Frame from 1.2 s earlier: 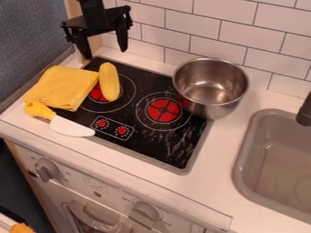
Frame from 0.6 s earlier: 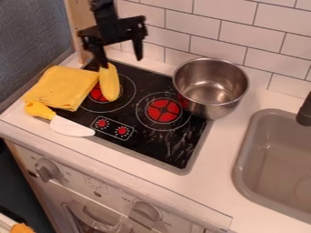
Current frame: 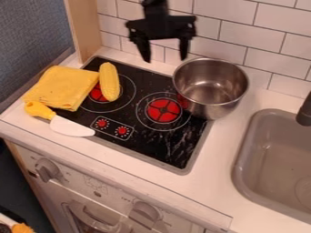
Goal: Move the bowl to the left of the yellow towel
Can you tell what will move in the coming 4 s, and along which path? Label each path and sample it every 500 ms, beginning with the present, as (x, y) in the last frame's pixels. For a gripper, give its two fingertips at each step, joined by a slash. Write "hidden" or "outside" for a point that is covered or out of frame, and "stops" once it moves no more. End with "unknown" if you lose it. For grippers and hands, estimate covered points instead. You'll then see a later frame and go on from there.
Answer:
steel bowl: (210, 88) (210, 88) (210, 88) (211, 88) (212, 82) (209, 78) (191, 116) (177, 130) (172, 135)
black robot gripper: (148, 62)/(183, 60) (161, 81)/(192, 81) (166, 91)/(184, 91) (171, 94)/(180, 92) (171, 87)/(180, 85) (164, 82)/(174, 80) (142, 120)/(154, 120) (131, 136)/(142, 136) (125, 142)/(141, 140)

